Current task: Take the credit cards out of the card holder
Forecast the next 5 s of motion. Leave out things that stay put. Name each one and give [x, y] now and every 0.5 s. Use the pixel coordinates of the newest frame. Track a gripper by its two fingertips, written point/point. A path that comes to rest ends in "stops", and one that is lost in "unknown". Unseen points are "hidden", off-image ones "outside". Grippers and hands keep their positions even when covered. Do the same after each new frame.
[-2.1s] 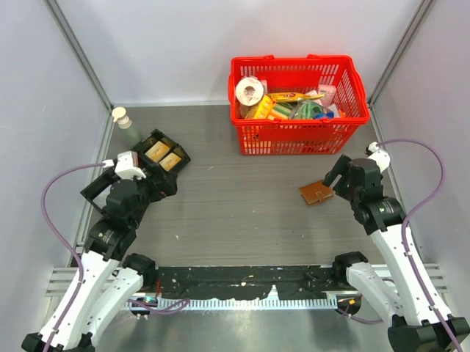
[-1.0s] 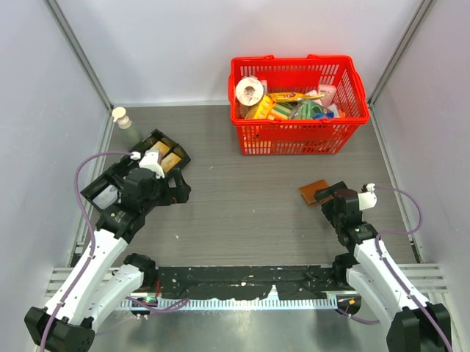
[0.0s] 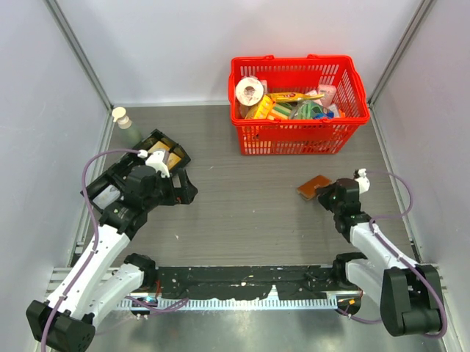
brown leather card holder: [314, 187] [287, 186] [245, 208] hidden [245, 220] [245, 220] [244, 221] [244, 220] [245, 218] [244, 218] [241, 223]
robot's left gripper: [173, 190]/[197, 189] [173, 190]/[197, 190] [164, 190]/[189, 189] [167, 193]/[191, 190] [206, 211]/[225, 208] [223, 223]/[234, 221] [225, 219]/[237, 217] [234, 224]/[240, 223] [237, 225]/[239, 224] [237, 223]/[239, 222] [233, 221]/[240, 221]
robot's right gripper: [318, 191]/[318, 191] [287, 183]/[287, 183] [251, 211]/[253, 208] [236, 229]/[250, 217] [259, 220]/[270, 218] [250, 232]/[258, 231] [250, 221]/[261, 221] [247, 219]/[256, 222] [248, 216]/[255, 219] [249, 214]/[250, 214] [246, 220]/[247, 220]

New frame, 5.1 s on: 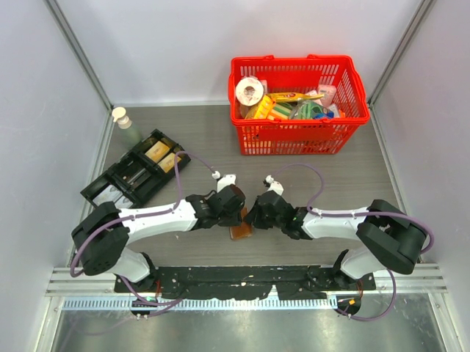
robot's left gripper: [233, 219]/[240, 219] [235, 221]/[243, 222] [237, 222]/[242, 223] [238, 223]/[241, 223] [233, 226]/[244, 229] [234, 225]/[240, 226] [226, 219]/[226, 219] [221, 221]/[221, 221] stops
robot's right gripper: [246, 220]/[246, 220] [245, 221]/[246, 221] [246, 222]/[247, 222] [247, 223]/[248, 223] [247, 223]/[248, 223] [247, 223]/[247, 223] [246, 222]/[247, 223] [241, 216]/[258, 214] [226, 228]/[247, 218] [238, 224]/[256, 216] [269, 218]/[275, 216]

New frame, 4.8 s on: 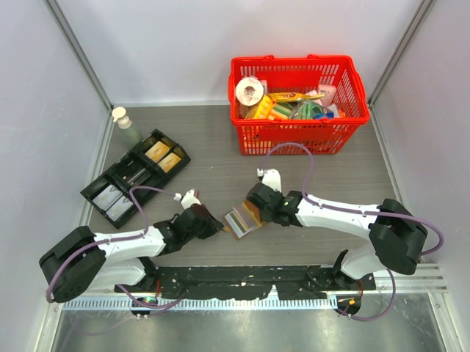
robot's left gripper: [221, 225]/[221, 225] [221, 223]/[221, 223] [221, 224]/[221, 224] [220, 224]/[221, 224] [220, 224]/[220, 224] [211, 213]/[220, 210] [219, 219]/[222, 218] [217, 225]/[220, 224] [212, 227]/[215, 226] [213, 215]/[223, 212] [222, 223]/[228, 221]
robot's right gripper: [264, 213]/[272, 212] [266, 218]/[281, 216] [239, 210]/[252, 205] [237, 221]/[254, 212] [264, 217]/[270, 215] [254, 215]/[268, 210] [228, 223]/[246, 212] [240, 221]/[253, 213] [260, 218]/[267, 215] [257, 218]/[264, 216] [256, 218]/[262, 216]

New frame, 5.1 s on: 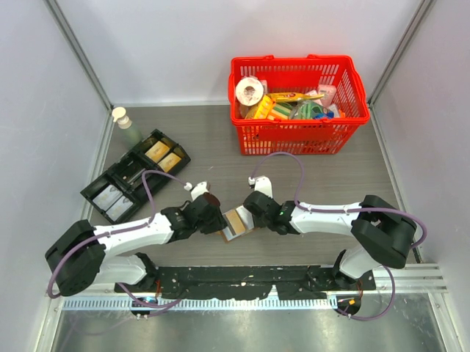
robot's left gripper: [220, 225]/[226, 223] [206, 232]/[210, 230] [215, 216]/[221, 214] [220, 224]/[223, 223] [219, 227]/[222, 227] [222, 225]/[223, 225] [222, 223]/[223, 223] [218, 221]/[223, 220] [226, 222]/[227, 221] [229, 219]/[229, 219] [230, 219]/[230, 219]
robot's right gripper: [255, 217]/[261, 216] [252, 219]/[260, 217] [241, 210]/[253, 206] [241, 222]/[247, 220] [236, 224]/[242, 223] [238, 224]/[242, 224] [238, 224]/[241, 224] [239, 224]/[243, 224] [239, 222]/[243, 222] [243, 222]/[245, 222] [247, 220]/[247, 220]

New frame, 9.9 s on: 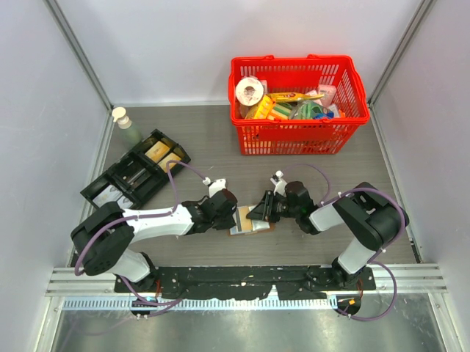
gold credit card: [245, 219] [245, 219] [248, 219] [250, 219] [251, 218] [255, 217] [265, 211] [255, 198] [247, 188] [241, 189] [221, 180]
robot's left gripper: [234, 223]/[234, 223] [234, 222]/[235, 222] [235, 222]/[235, 222] [241, 217]/[242, 217] [244, 220]/[244, 220] [244, 219]/[244, 219] [233, 219]/[239, 219] [223, 182]/[244, 172] [223, 186]/[241, 172] [237, 181]/[238, 181] [217, 175]/[217, 175]
robot's right gripper: [246, 216]/[248, 217] [250, 217]/[250, 217] [256, 216]/[256, 216] [255, 216]/[255, 216] [254, 218]/[255, 218] [255, 216]/[255, 216] [272, 206]/[272, 206] [259, 192]/[259, 192] [247, 190]/[247, 190] [242, 191]/[242, 191] [236, 193]/[254, 179]

